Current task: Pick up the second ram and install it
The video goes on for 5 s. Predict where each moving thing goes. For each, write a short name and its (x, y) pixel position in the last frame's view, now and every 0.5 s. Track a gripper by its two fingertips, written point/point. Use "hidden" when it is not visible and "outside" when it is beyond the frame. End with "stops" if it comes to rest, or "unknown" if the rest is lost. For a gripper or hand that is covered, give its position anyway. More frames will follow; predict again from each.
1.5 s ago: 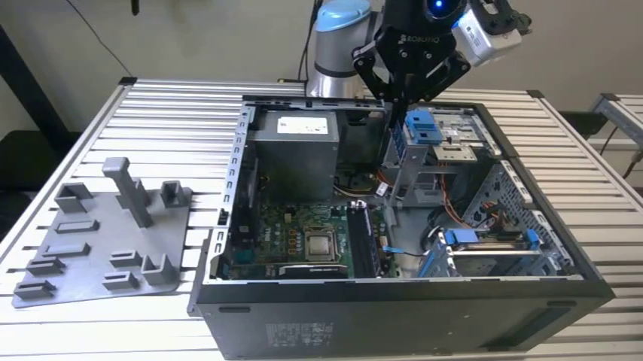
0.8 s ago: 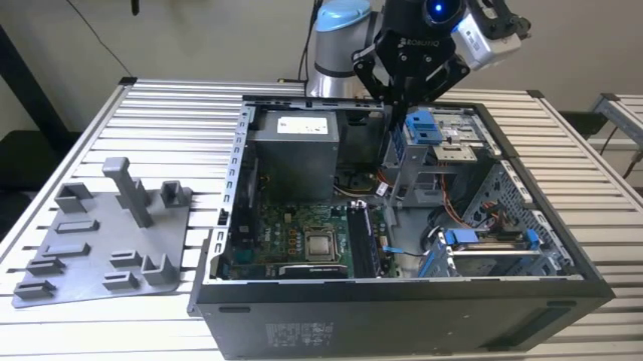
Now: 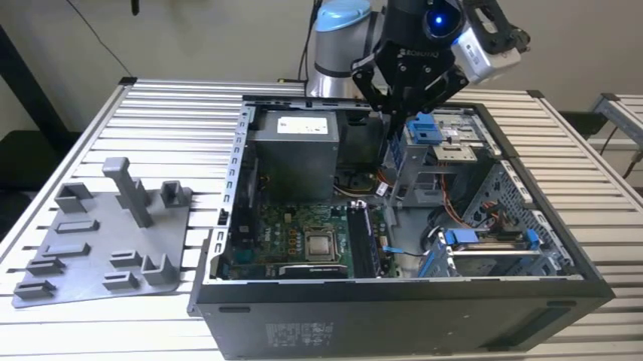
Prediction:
RAM stick: (395, 148) (394, 154) (392, 159) (391, 164) (390, 170) (389, 176) (387, 181) (386, 187) (385, 192) (384, 198) (381, 203)
gripper: (393, 134)/(390, 134) (393, 138)/(389, 138) (392, 143)/(389, 143) (391, 147)/(387, 147) (390, 151)/(386, 151) (389, 155)/(385, 155) (387, 160)/(384, 160) (386, 165)/(383, 165) (386, 170)/(382, 170) (384, 179)/(381, 179) (381, 186)/(378, 186)

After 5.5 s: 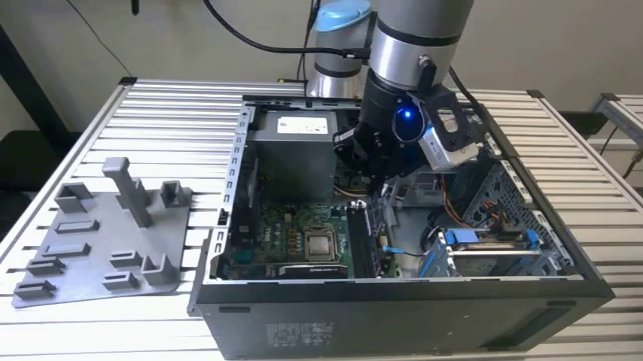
RAM stick: (376, 208) (375, 209) (375, 211) (374, 213) (373, 217) (372, 220) (371, 224) (370, 228) (368, 231) (367, 235) (367, 238)
gripper: (375, 191)/(372, 191) (374, 193)/(371, 193) (374, 193)/(370, 193) (373, 197)/(370, 197) (371, 201)/(368, 201) (370, 205)/(367, 205) (369, 209)/(366, 209) (368, 214)/(365, 214) (365, 218)/(362, 218) (364, 223)/(361, 223) (363, 225)/(361, 225)

